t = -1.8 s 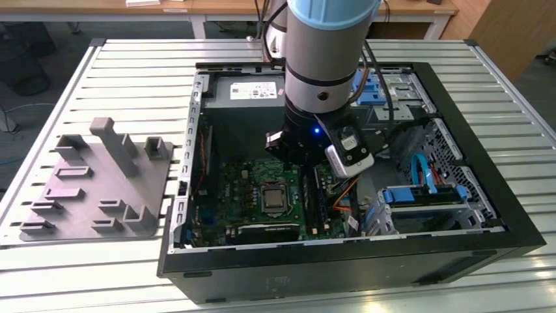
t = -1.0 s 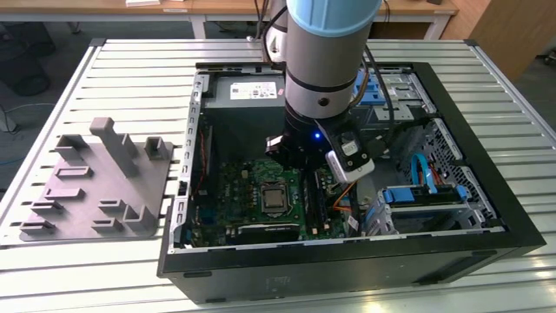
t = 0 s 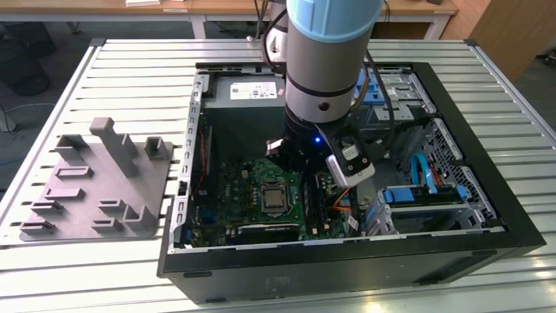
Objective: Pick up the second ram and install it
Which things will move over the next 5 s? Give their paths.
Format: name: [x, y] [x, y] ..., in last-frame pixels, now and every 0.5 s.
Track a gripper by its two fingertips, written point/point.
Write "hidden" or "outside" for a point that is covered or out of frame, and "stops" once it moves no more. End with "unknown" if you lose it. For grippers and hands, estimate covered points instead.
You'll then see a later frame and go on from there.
gripper: [309, 181]/[307, 182] [310, 183]/[307, 183] [310, 183]/[307, 183] [310, 184]/[307, 184] [310, 185]/[307, 185] [310, 187]/[307, 187] [309, 190]/[307, 190] [309, 192]/[307, 192] stops

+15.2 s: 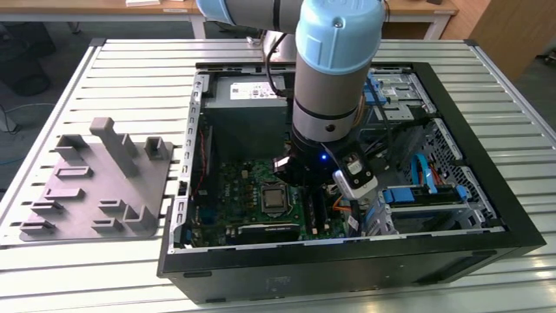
gripper: [314, 194]/[312, 194] [314, 194]/[312, 194] [316, 193]/[310, 193] [317, 190]/[311, 190] [315, 188]/[315, 188] [316, 185]/[316, 185] [316, 184]/[316, 184] [316, 184]/[316, 184] [316, 184]/[316, 184] [314, 178]/[314, 178] [312, 171]/[312, 171]

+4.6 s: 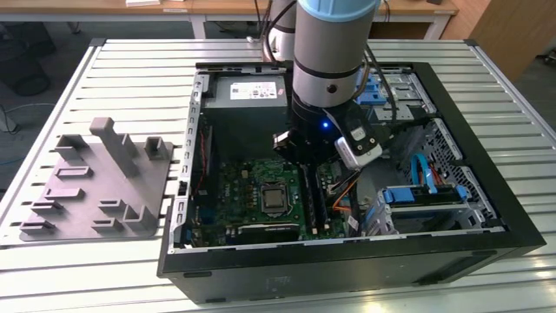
gripper: [313, 176]/[313, 176] [311, 170]/[311, 170] [310, 168]/[310, 168] [309, 169]/[309, 169] [309, 169]/[309, 169] [310, 167]/[310, 167] [311, 167]/[310, 167] [312, 177]/[312, 177] [314, 188]/[314, 188] [314, 195]/[314, 195] [314, 198]/[314, 198]

